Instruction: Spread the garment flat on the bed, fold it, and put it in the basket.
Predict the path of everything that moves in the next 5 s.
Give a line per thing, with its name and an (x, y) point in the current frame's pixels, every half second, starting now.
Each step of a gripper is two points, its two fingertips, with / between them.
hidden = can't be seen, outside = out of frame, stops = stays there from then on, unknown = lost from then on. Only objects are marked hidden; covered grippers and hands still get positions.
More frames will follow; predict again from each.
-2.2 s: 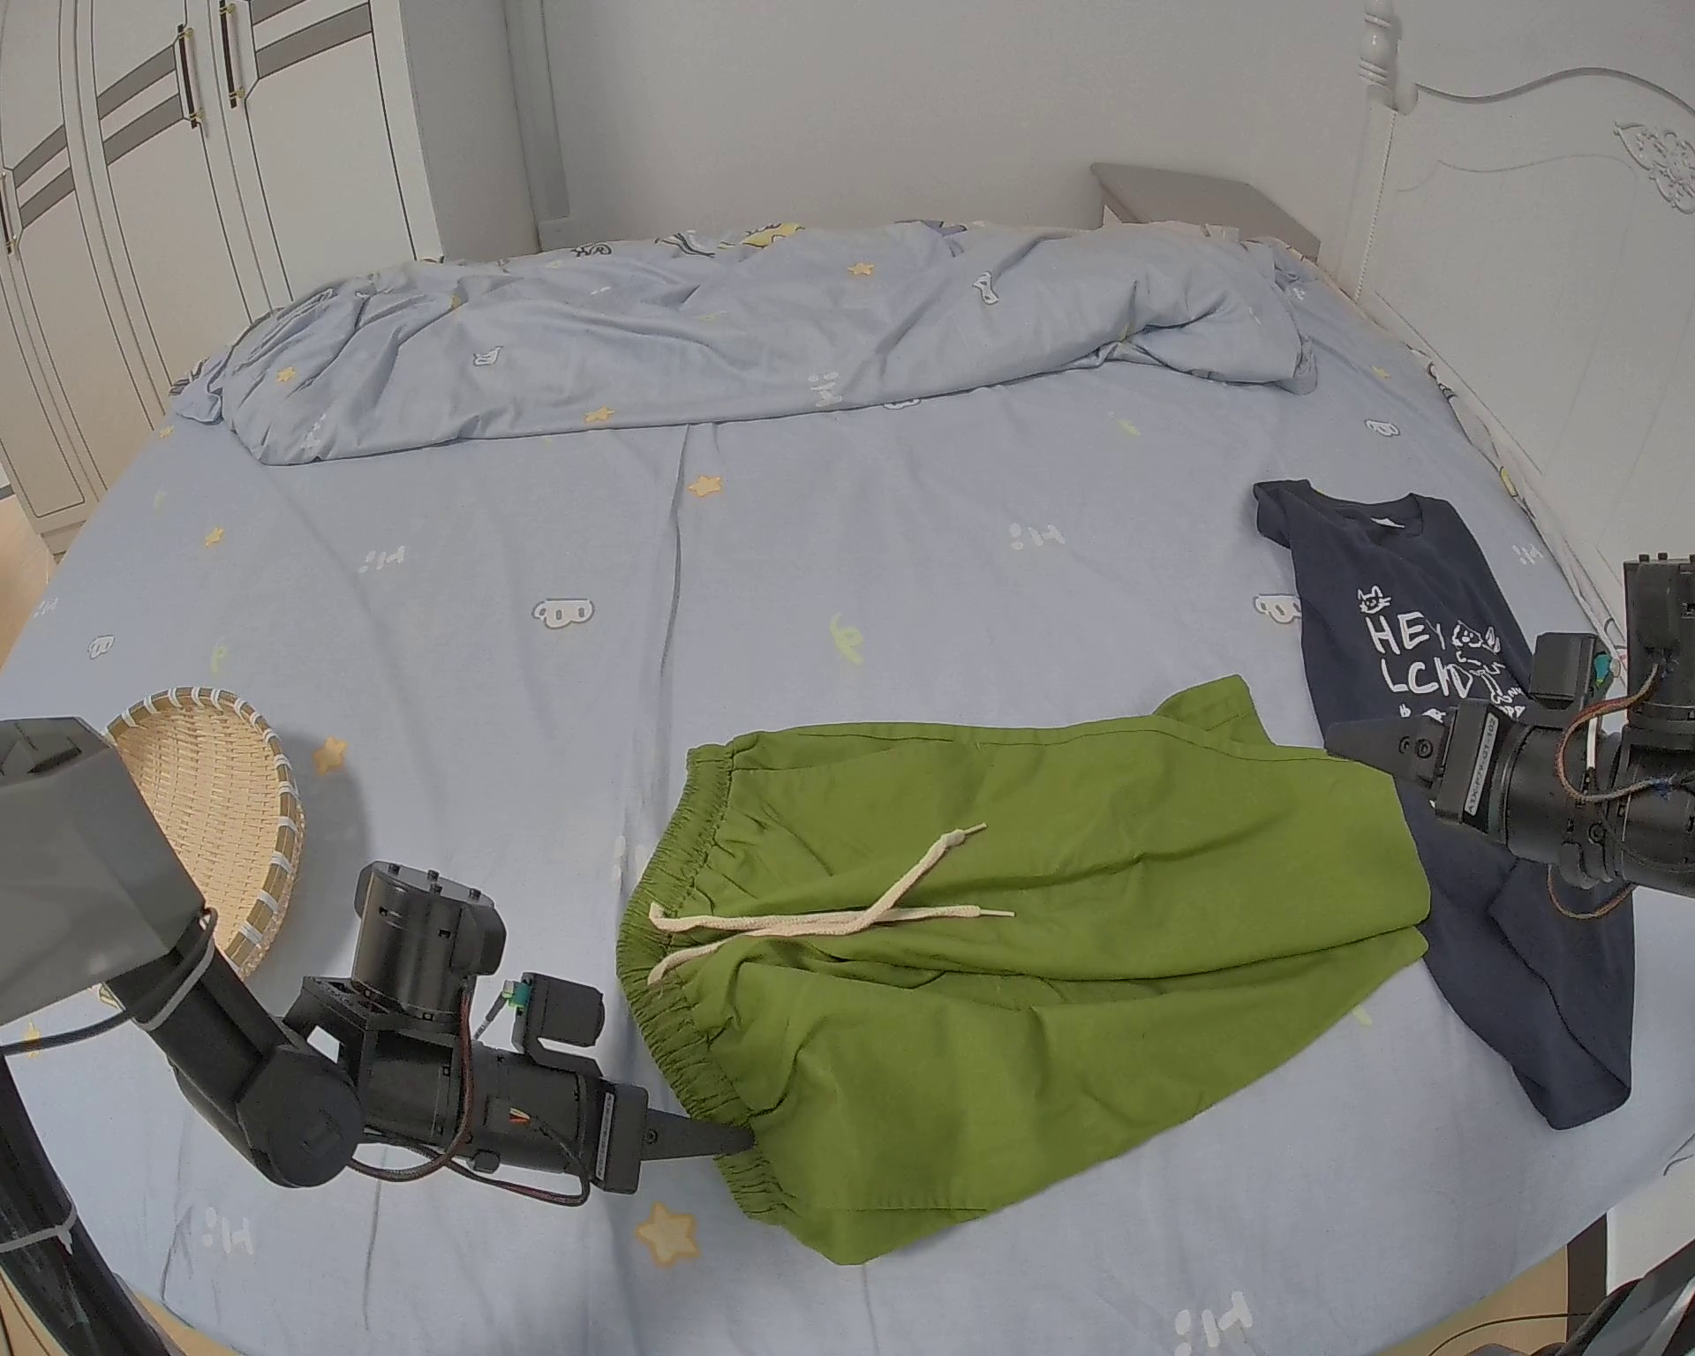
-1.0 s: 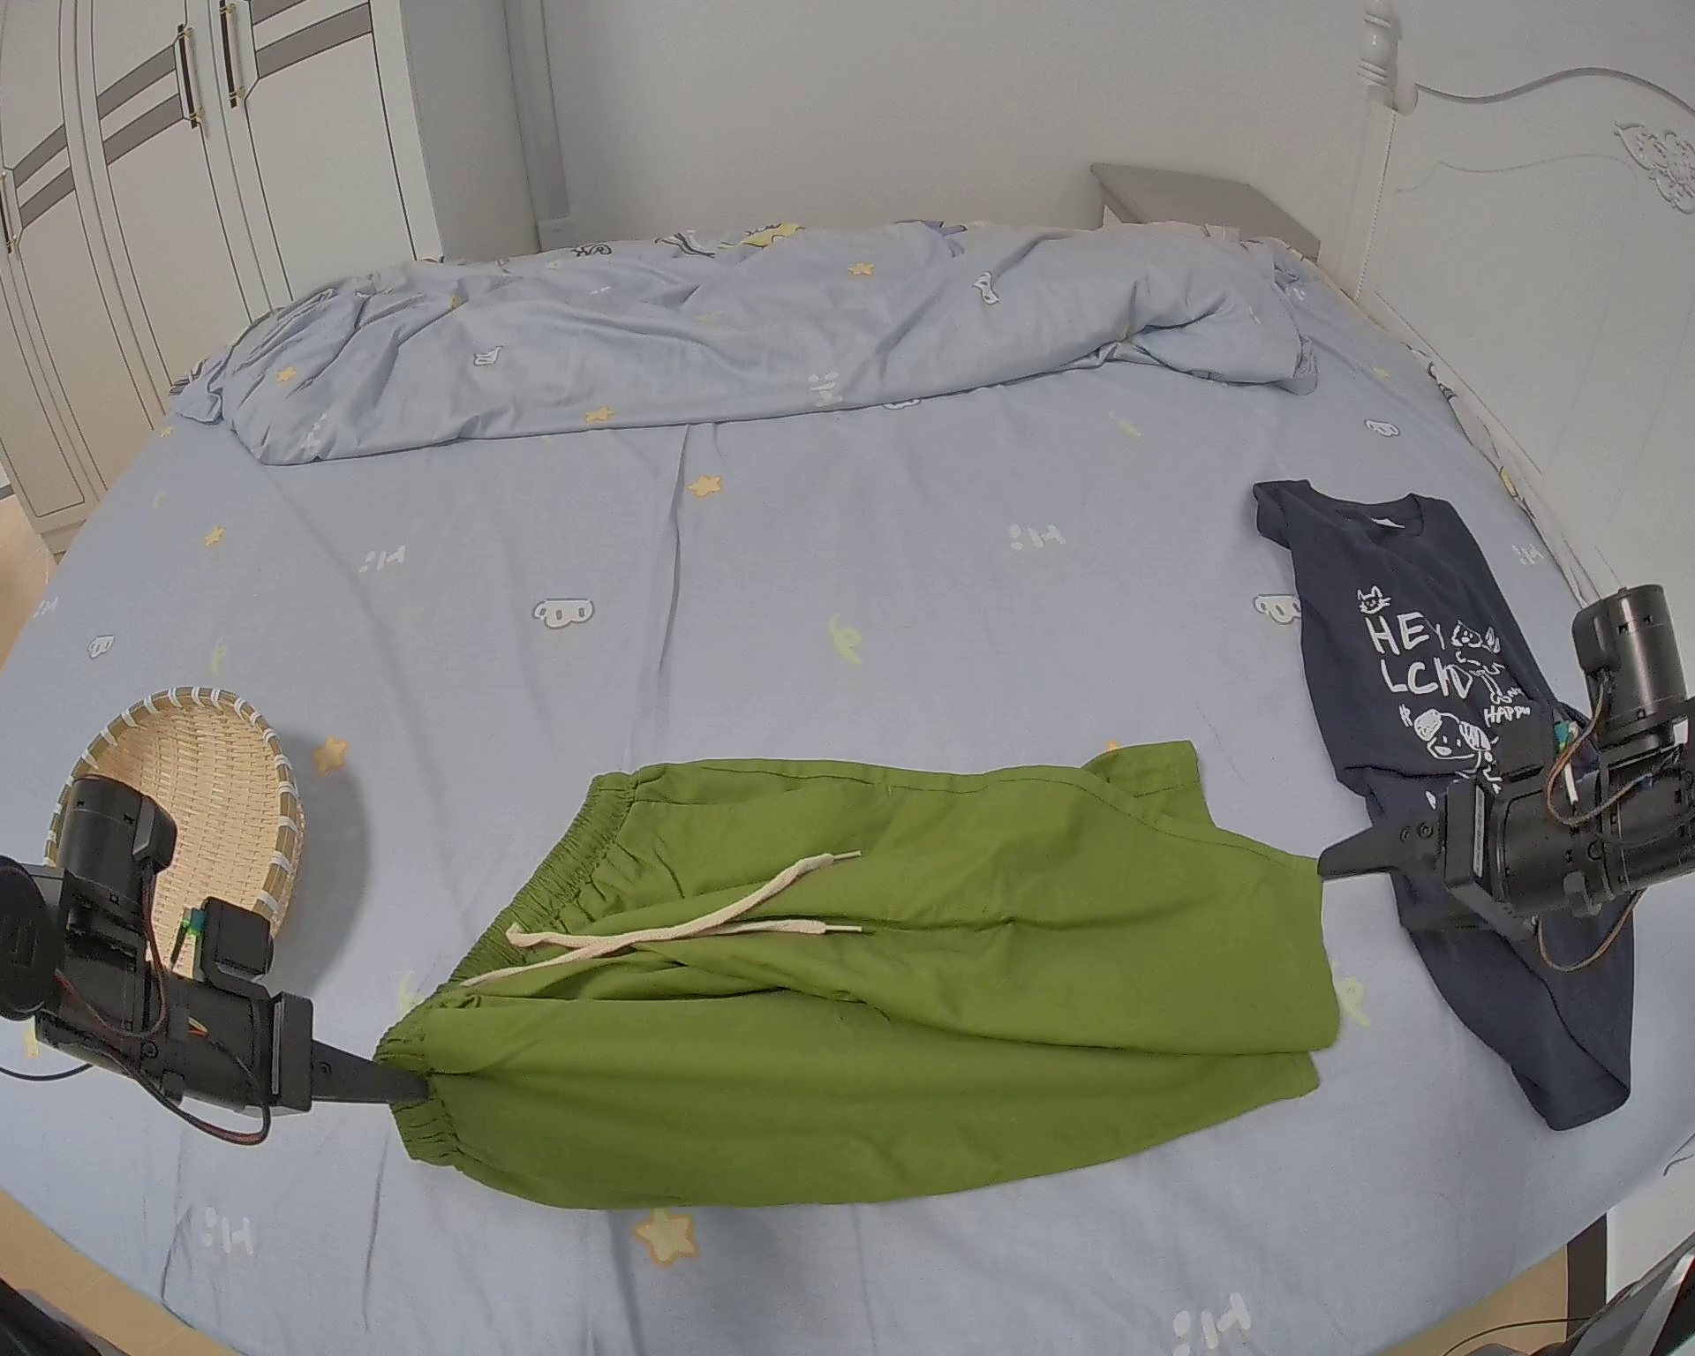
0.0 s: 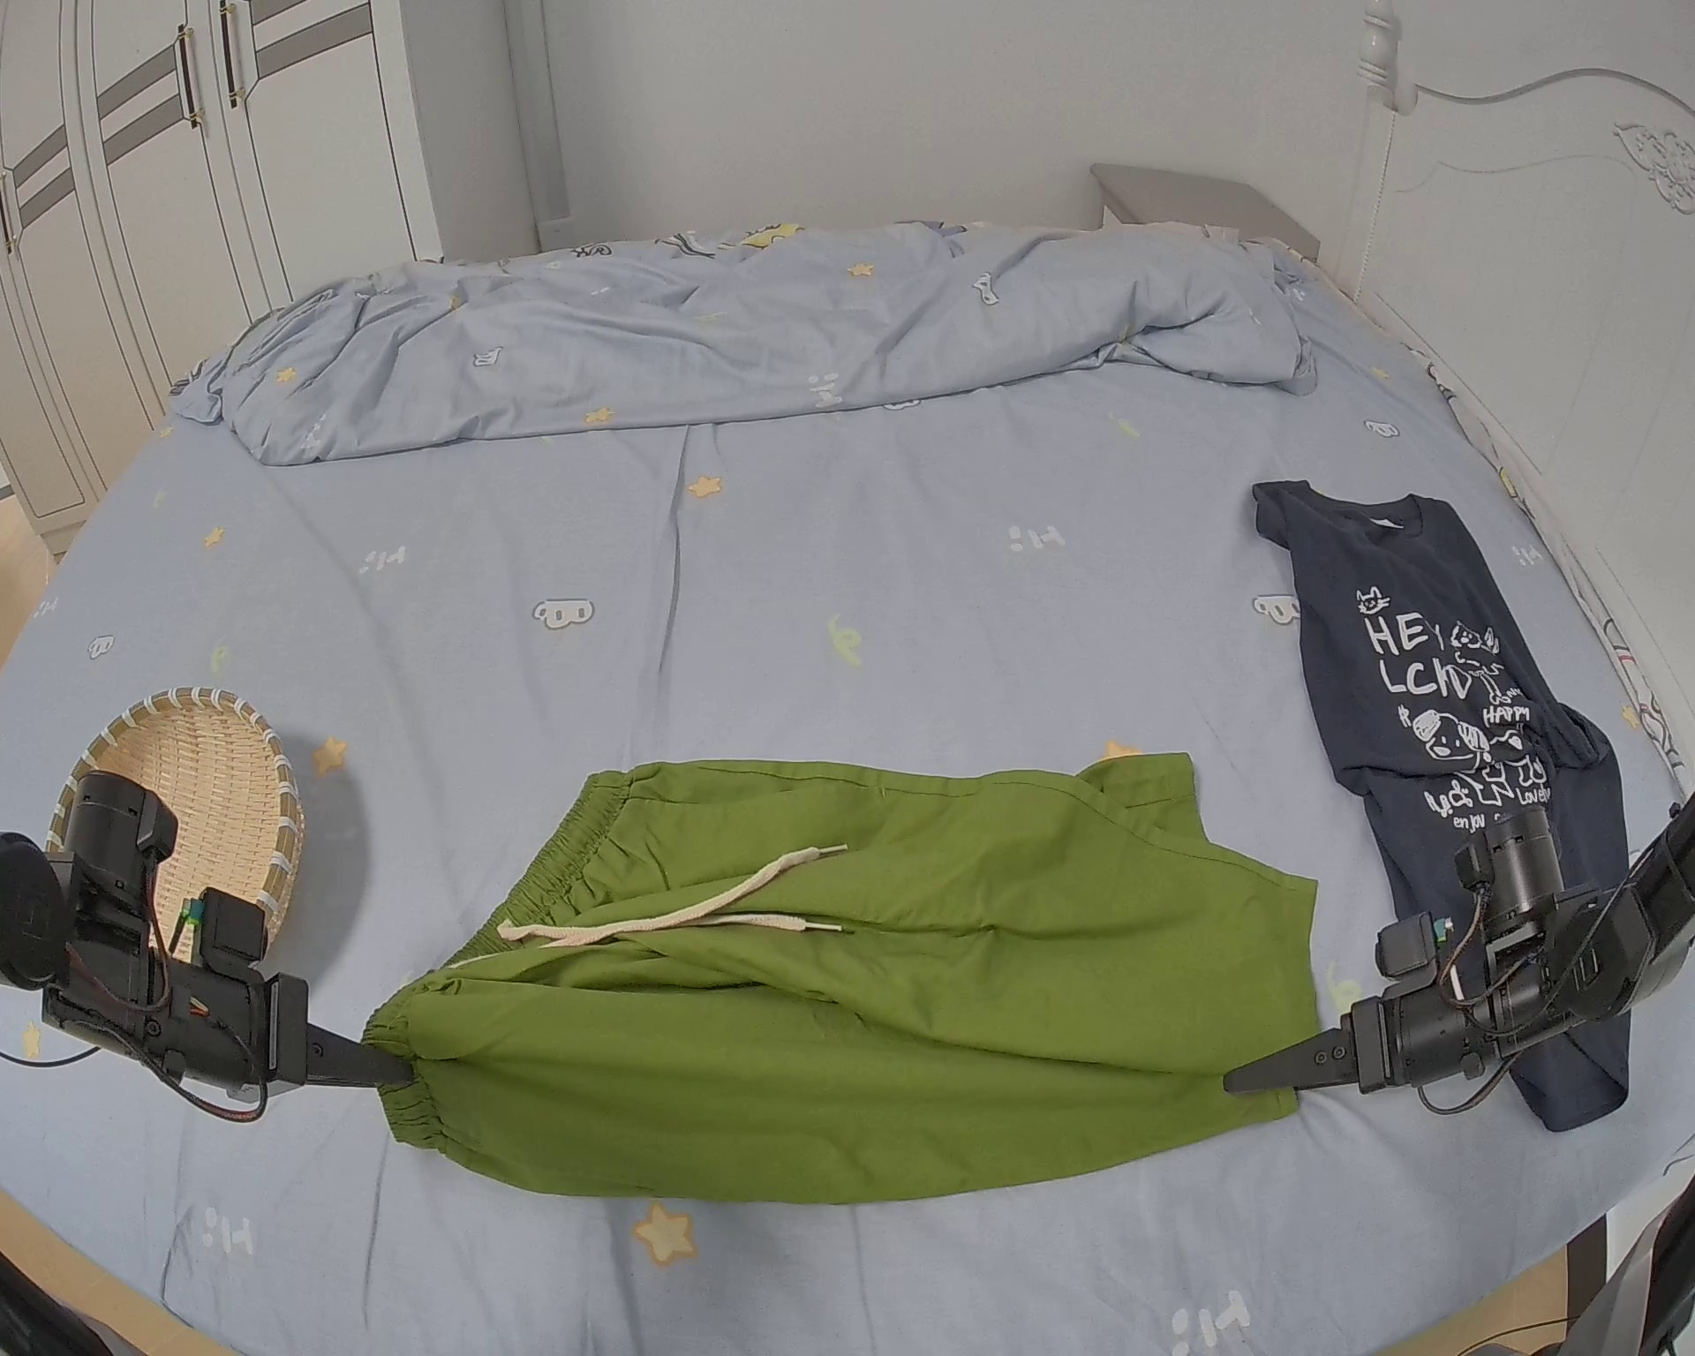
green shorts: (863, 980) (863, 980) (863, 981) (865, 998) (869, 1038) (874, 1112) (879, 1128) stops
robot's left gripper: (401, 1069)/(407, 1067) (402, 1069)/(408, 1068) (402, 1068)/(408, 1067) (400, 1067)/(406, 1066) (395, 1119)/(401, 1117) (406, 1231)/(412, 1231) (414, 1256)/(421, 1256) (388, 1263)/(469, 1259) (318, 1110)/(399, 1084) (393, 896)/(477, 859) (520, 905)/(609, 885)
robot's right gripper: (1228, 1089)/(1281, 1090) (1219, 1093)/(1271, 1091) (1219, 1094)/(1257, 1087) (1240, 1097)/(1244, 1096) (1318, 1138)/(1323, 1138) (1338, 1211)/(1343, 1210) (1329, 1252)/(1334, 1252) (1302, 1256)/(1357, 1253) (1369, 1100)/(1417, 1106) (1396, 888)/(1442, 908) (1378, 905)/(1425, 925)

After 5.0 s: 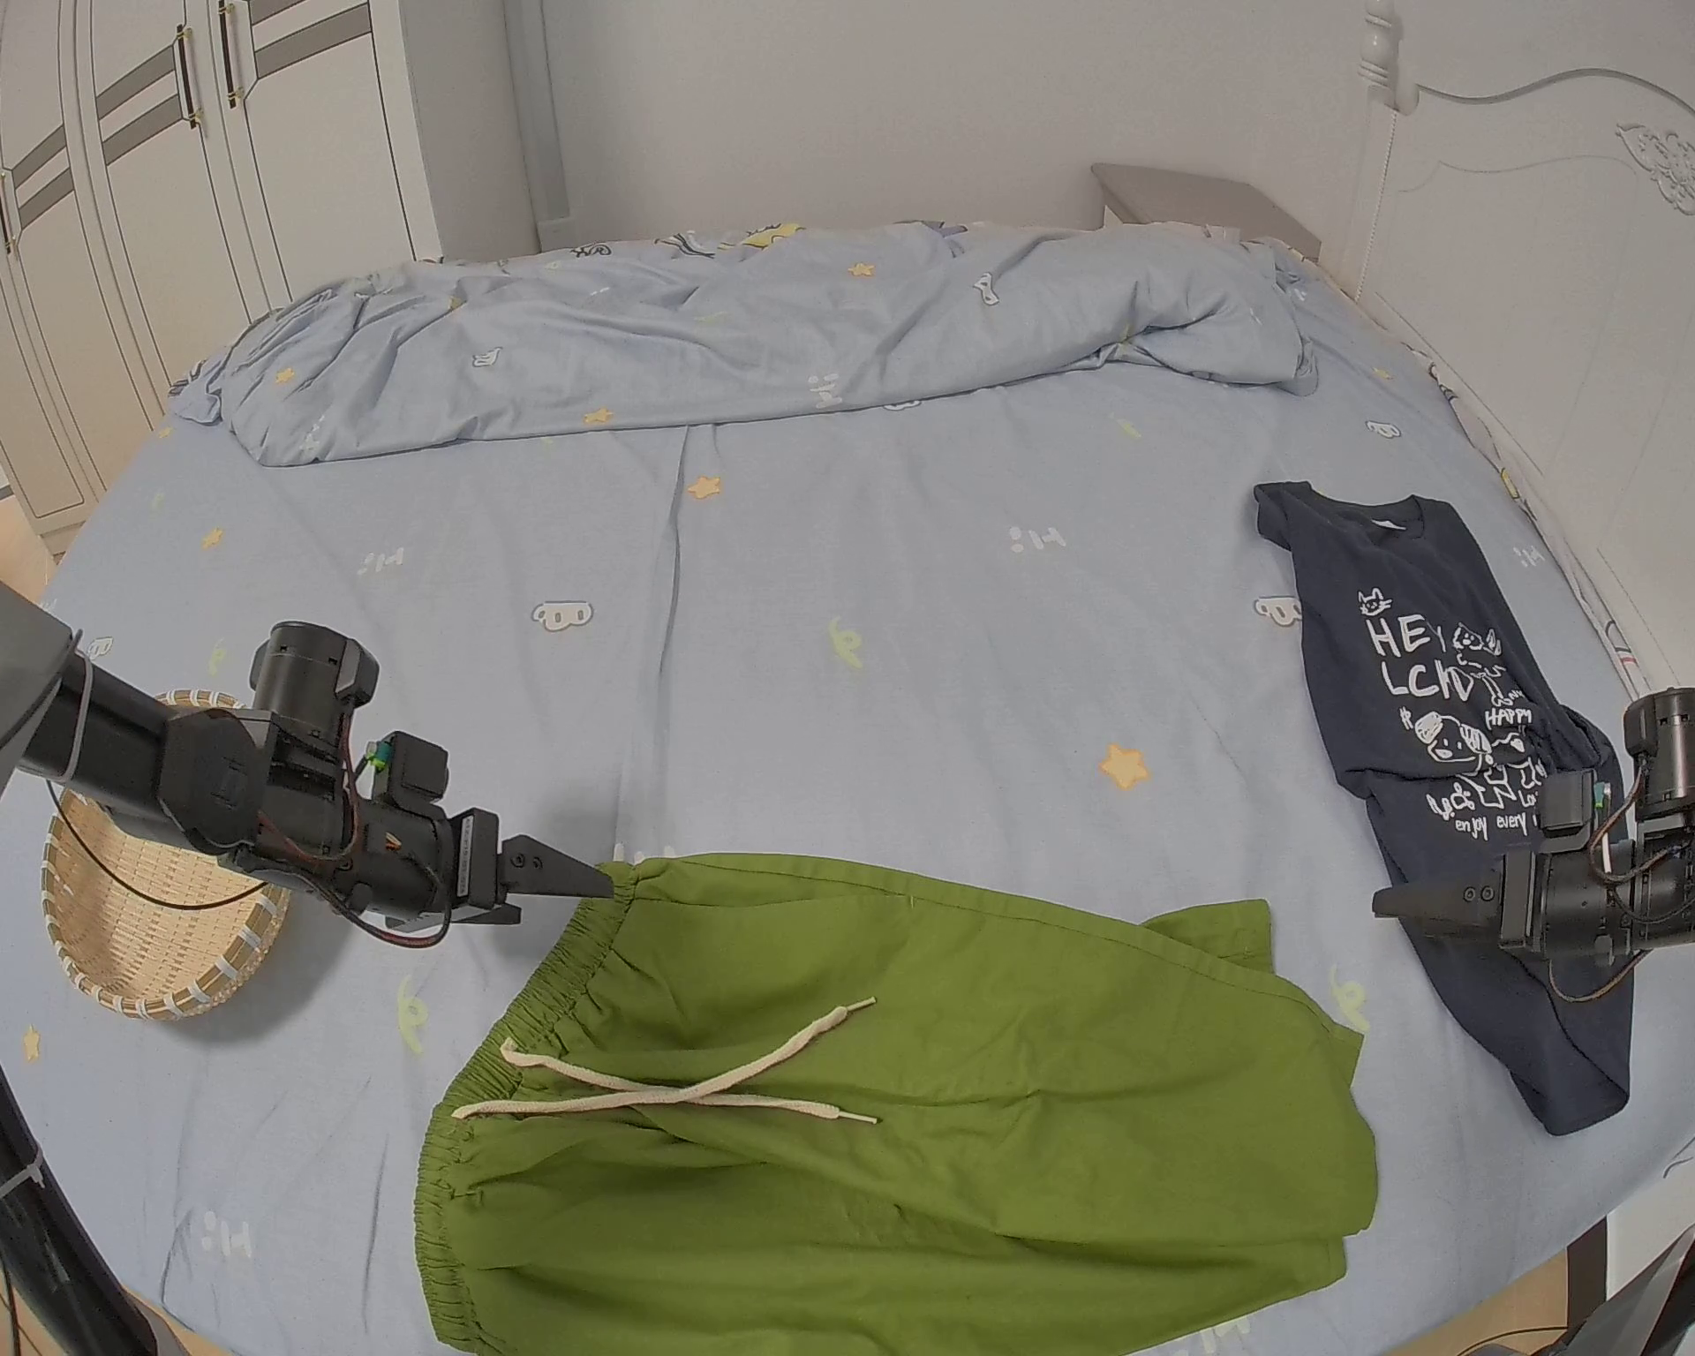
green shorts: (885, 1131) (885, 1131) (881, 1127) (874, 1120) (874, 1120) (874, 1120) (874, 1119) (876, 1118) (881, 1106) (895, 1067) (891, 989)
robot's left gripper: (520, 905)/(609, 885) (569, 927)/(659, 912) (607, 922)/(616, 921) (565, 907)/(573, 905) (560, 906)/(569, 905) (560, 906)/(569, 905) (560, 904)/(568, 903) (559, 904)/(568, 903) (552, 896)/(561, 895) (510, 851)/(518, 850) (461, 781)/(469, 779)
robot's right gripper: (1378, 905)/(1425, 925) (1378, 908)/(1425, 928) (1378, 908)/(1425, 929) (1368, 937)/(1415, 965) (1309, 1033)/(1355, 1064) (1296, 1049)/(1344, 1082) (1285, 1035)/(1331, 1065) (1329, 1047)/(1332, 1049) (1349, 1016)/(1352, 1017) (1390, 929)/(1393, 931) (1391, 652)/(1398, 653)

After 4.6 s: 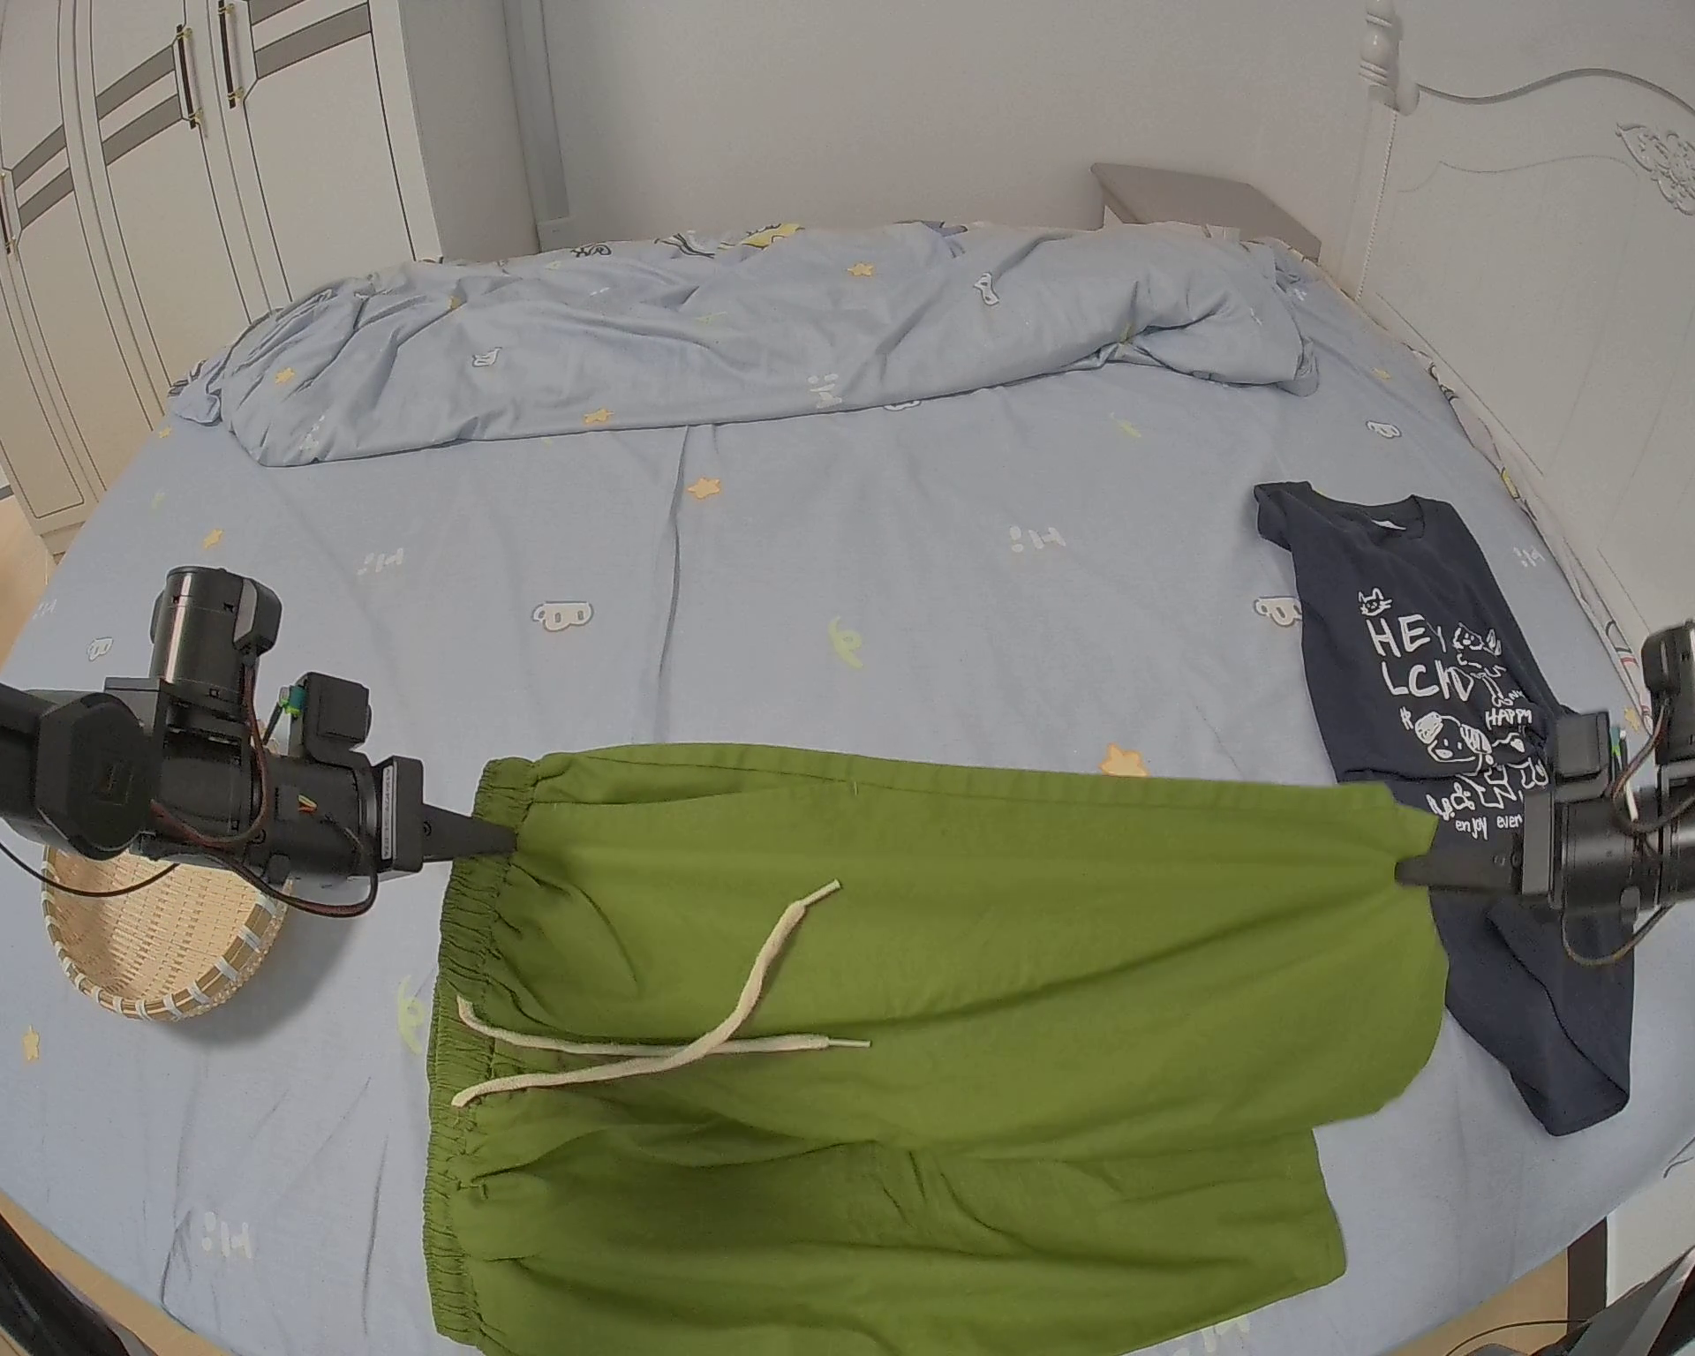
green shorts: (900, 1054) (889, 973) (878, 934) (872, 945) (873, 968) (876, 989) stops
robot's left gripper: (496, 835)/(505, 833) (450, 757)/(458, 755) (426, 706)/(434, 703) (424, 715)/(431, 712) (434, 723)/(442, 720) (443, 727)/(458, 721) (427, 740)/(510, 711) (405, 783)/(490, 743) (398, 1080)/(476, 1048) (410, 1165)/(468, 1122) (439, 1178)/(506, 1151)
robot's right gripper: (1403, 875)/(1406, 877) (1351, 612)/(1358, 613) (1228, 580)/(1236, 580) (1183, 598)/(1192, 597) (1162, 634)/(1170, 633) (1146, 658)/(1157, 657) (1089, 658)/(1200, 649) (1173, 632)/(1282, 656) (1261, 894)/(1350, 916) (1310, 909)/(1389, 926) (1321, 899)/(1398, 916)

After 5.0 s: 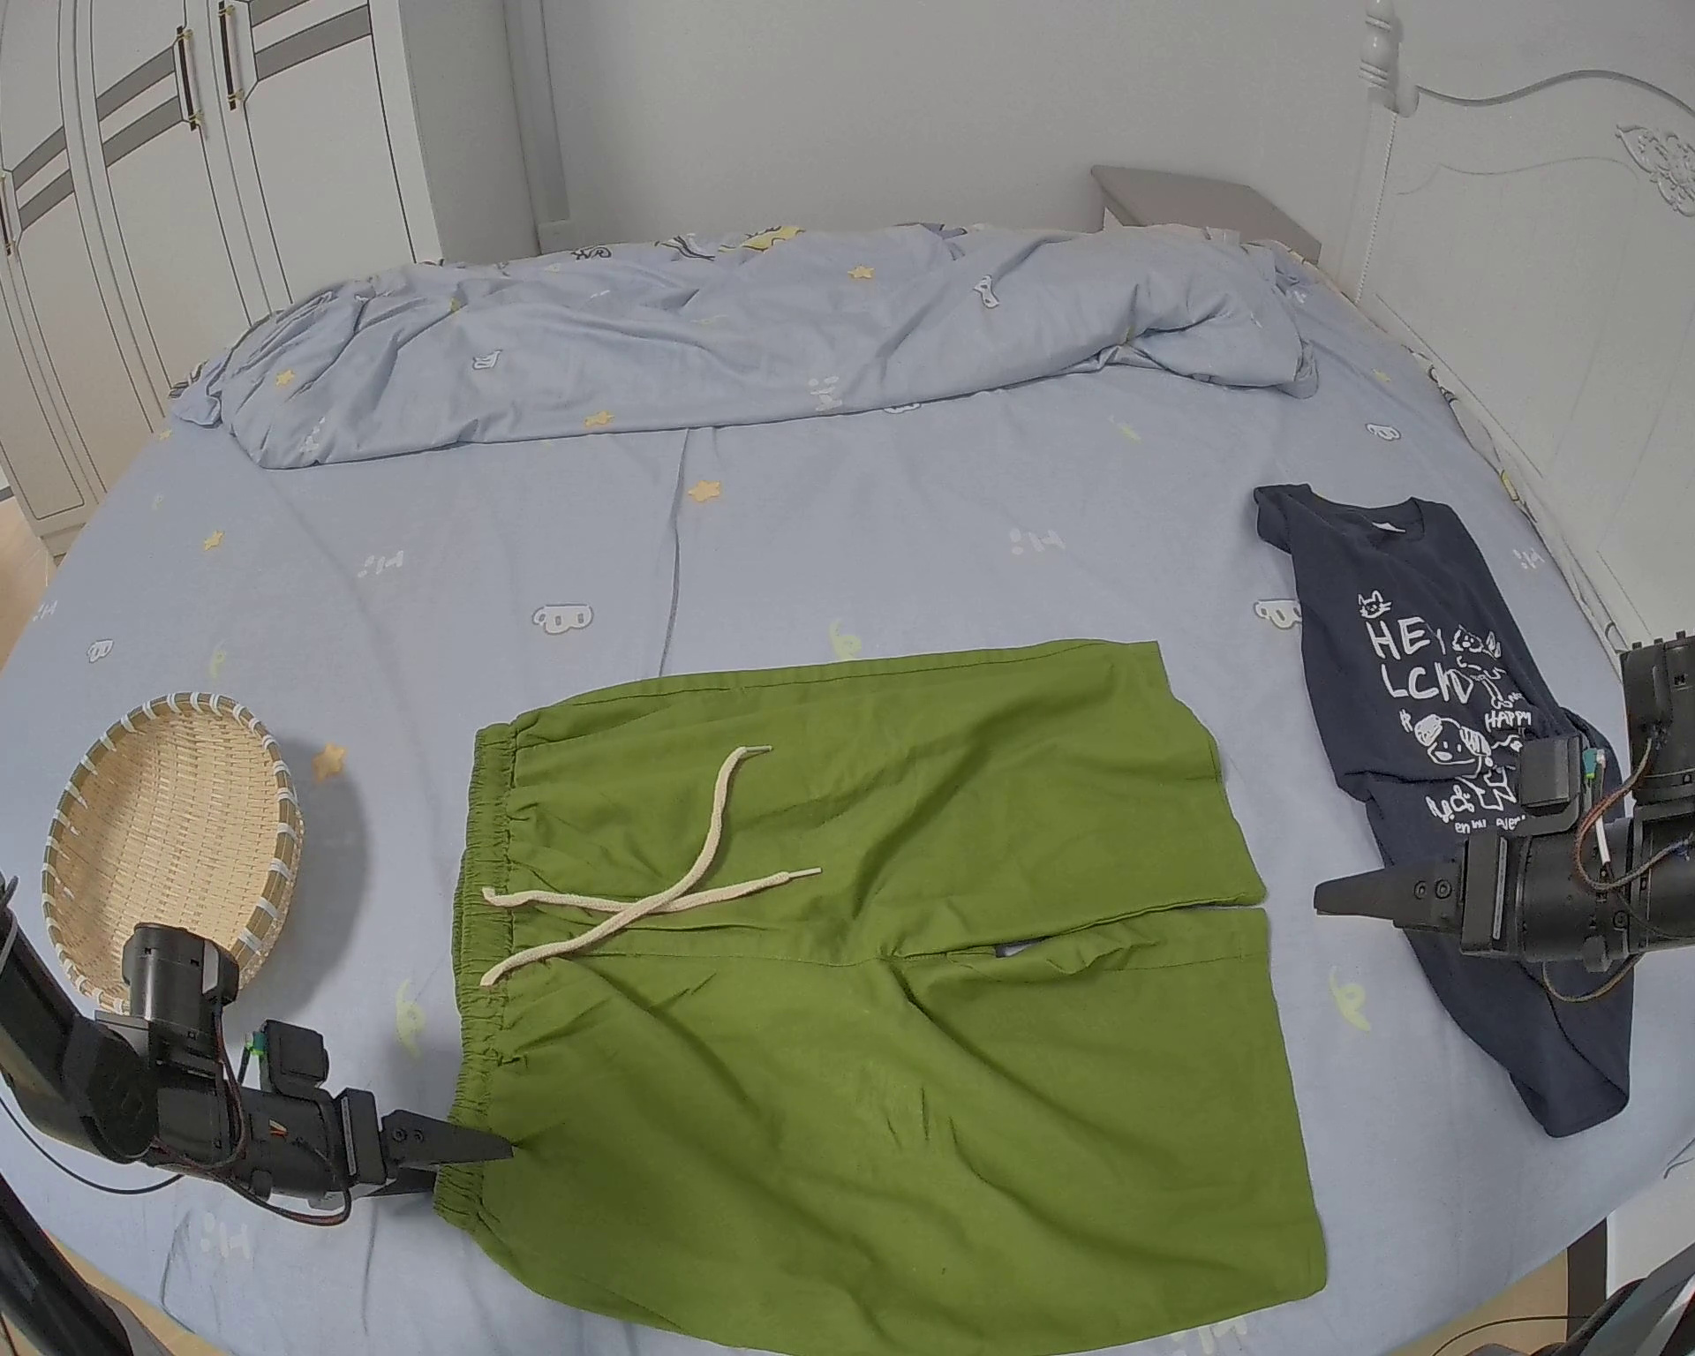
robot's left gripper: (439, 1178)/(506, 1151) (471, 1196)/(544, 1180) (470, 1191)/(535, 1168) (464, 1187)/(521, 1167) (466, 1176)/(471, 1174) (424, 1178)/(430, 1176) stops
robot's right gripper: (1321, 899)/(1398, 916) (1322, 899)/(1398, 917) (1323, 897)/(1400, 915) (1323, 897)/(1400, 915) (1323, 899)/(1400, 917) (1301, 1078)/(1378, 1076) (1274, 1307)/(1341, 1273) (1253, 1334)/(1319, 1303) (1233, 1330)/(1301, 1304) (1228, 1296)/(1290, 1278) (1274, 1301)/(1279, 1300)

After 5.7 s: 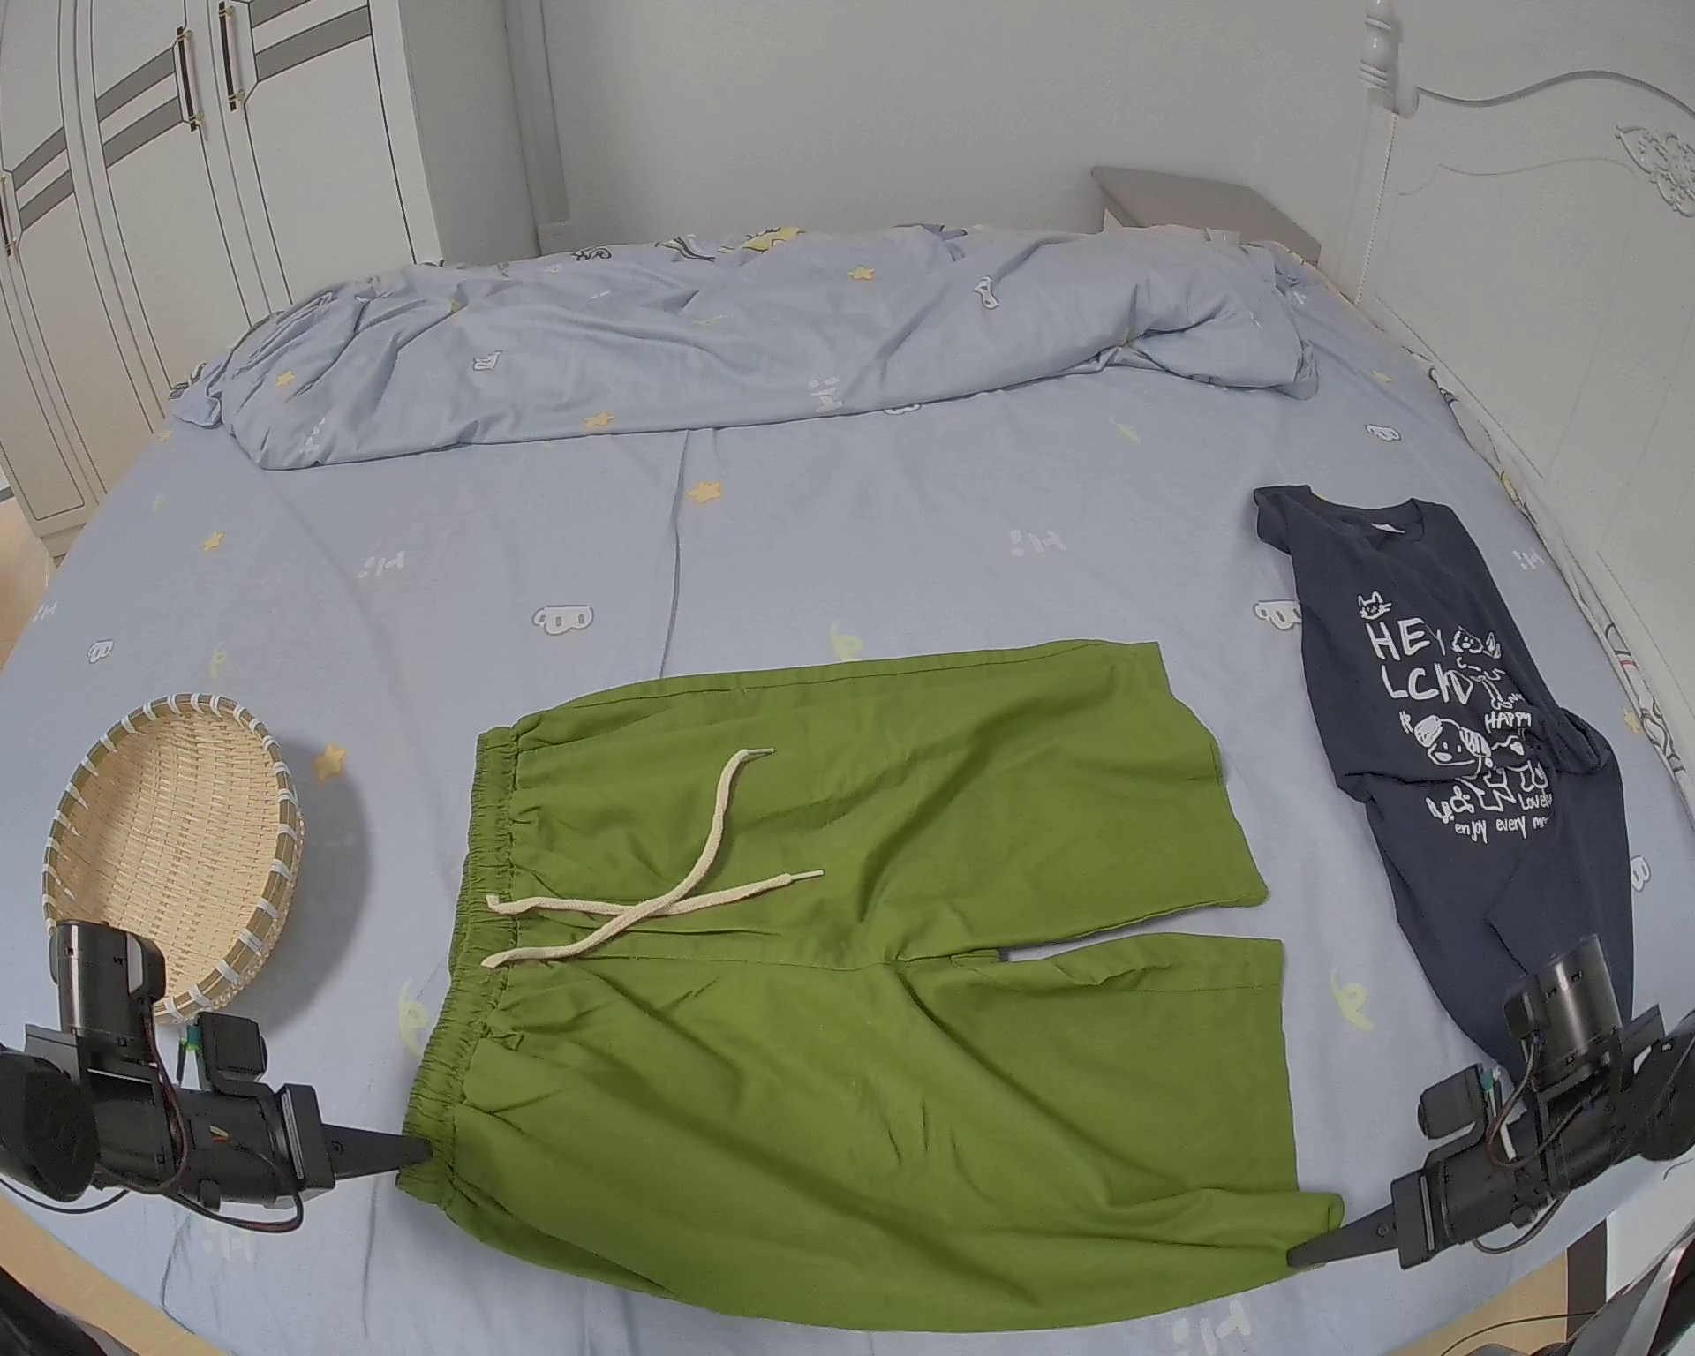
green shorts: (869, 991) (863, 890) (853, 792) (858, 779) (858, 777) (858, 781) (858, 792) (858, 797) (858, 796) (858, 795) (855, 773)
robot's left gripper: (420, 1146)/(425, 1144) (355, 930)/(361, 924) (360, 721)/(366, 714) (409, 705)/(415, 699) (434, 685)/(440, 680) (449, 695)/(455, 690) (462, 701)/(467, 695) (471, 708)/(477, 702) (452, 735)/(527, 666) (498, 724)/(579, 653) (494, 636)/(546, 538)
robot's right gripper: (1293, 1260)/(1298, 1258) (1316, 993)/(1323, 992) (1282, 619)/(1292, 621) (1233, 595)/(1243, 596) (1213, 601)/(1223, 602) (1192, 624)/(1201, 626) (1184, 657)/(1194, 658) (1175, 670)/(1185, 671) (1124, 672)/(1224, 682) (1120, 669)/(1224, 681) (1134, 645)/(1234, 677)

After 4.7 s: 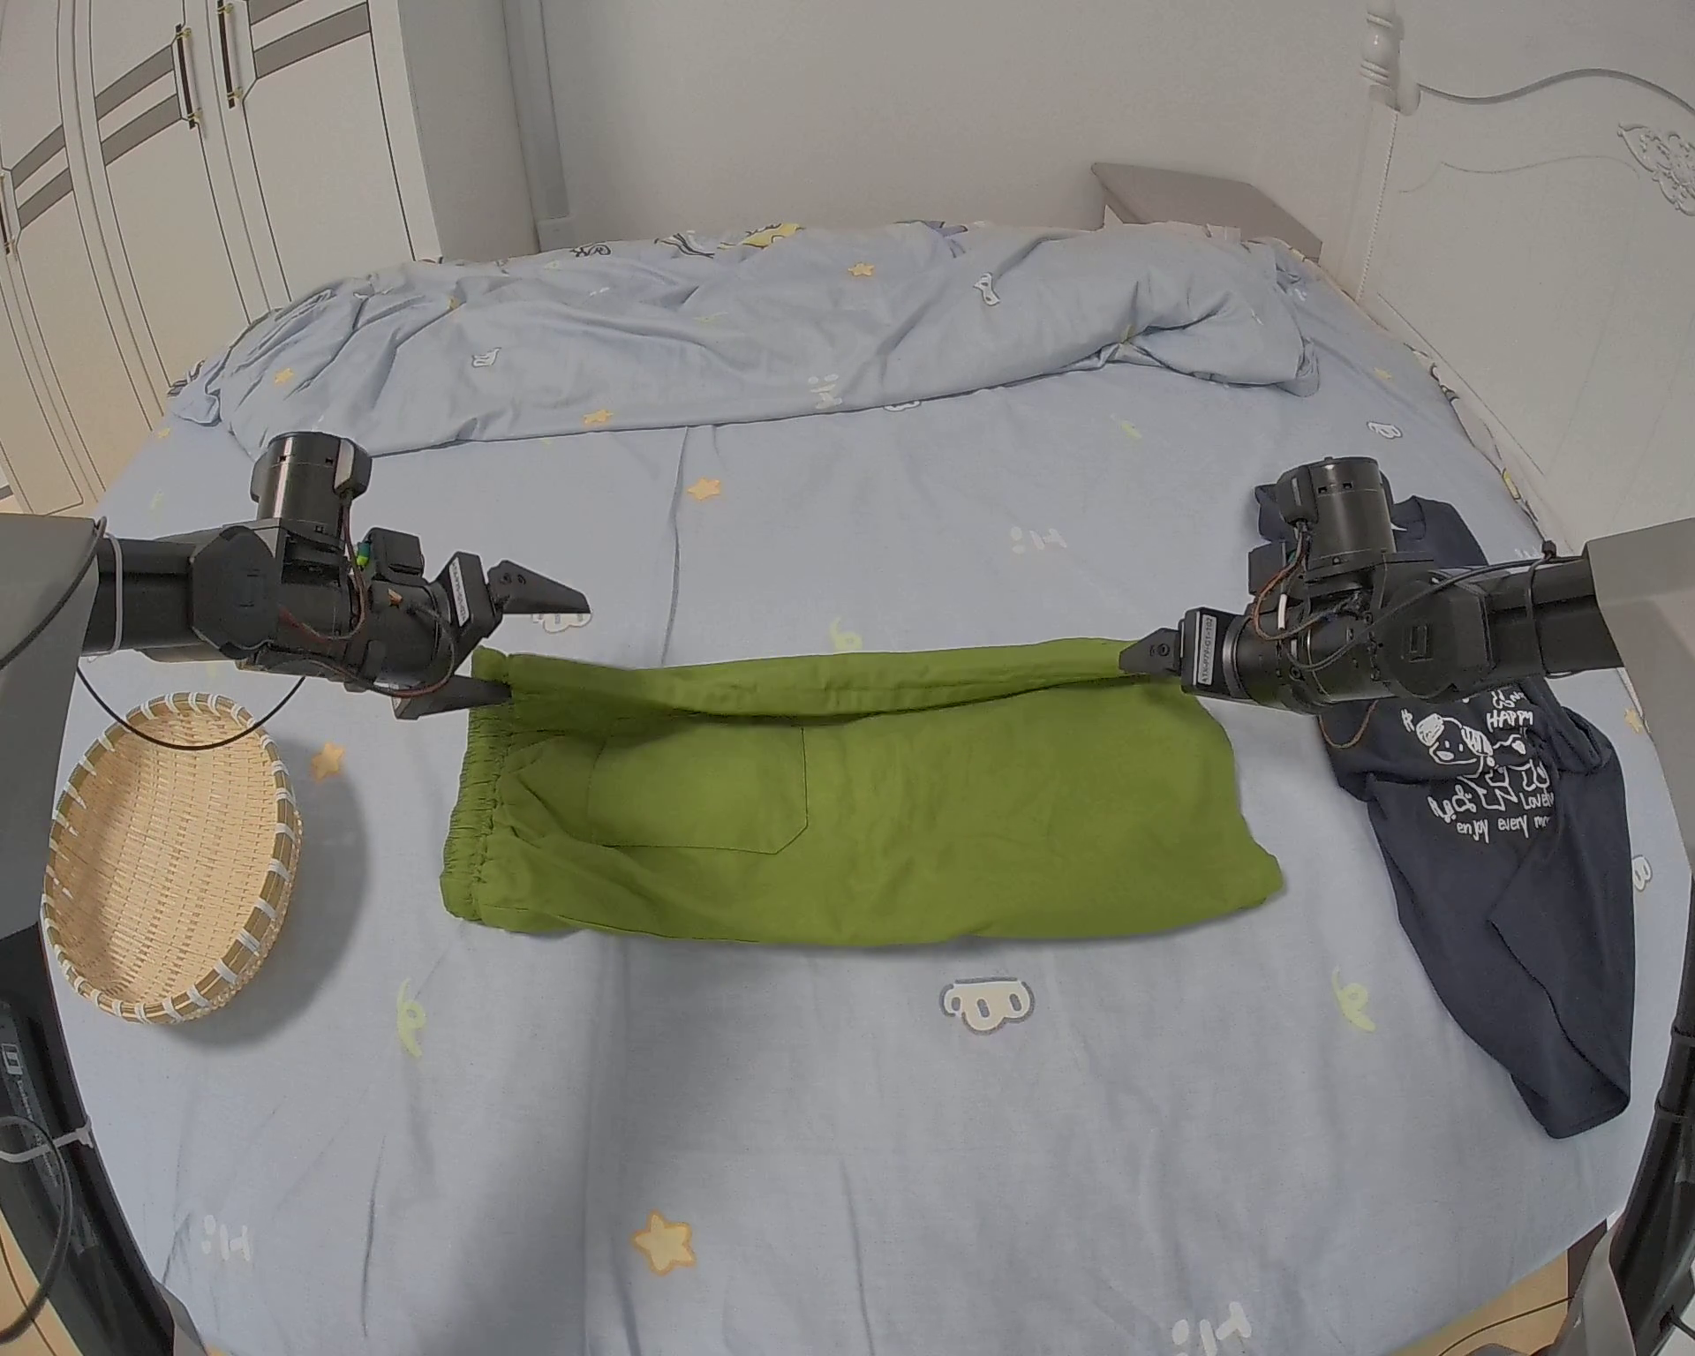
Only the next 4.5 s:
robot's left gripper: (507, 682)/(582, 605) (490, 634)/(538, 535) (420, 696)/(485, 637) (455, 773)/(511, 726) (491, 791)/(543, 744) (511, 784)/(542, 758) (513, 754)/(522, 746) (513, 738)/(522, 731) stops
robot's right gripper: (1128, 662)/(1232, 681) (1143, 651)/(1239, 694) (1201, 629)/(1277, 701) (1225, 651)/(1298, 725) (1229, 652)/(1302, 726) (1229, 654)/(1301, 728) (1224, 679)/(1299, 746) (1205, 737)/(1281, 797) (1162, 777)/(1238, 836) (1151, 789)/(1225, 848)

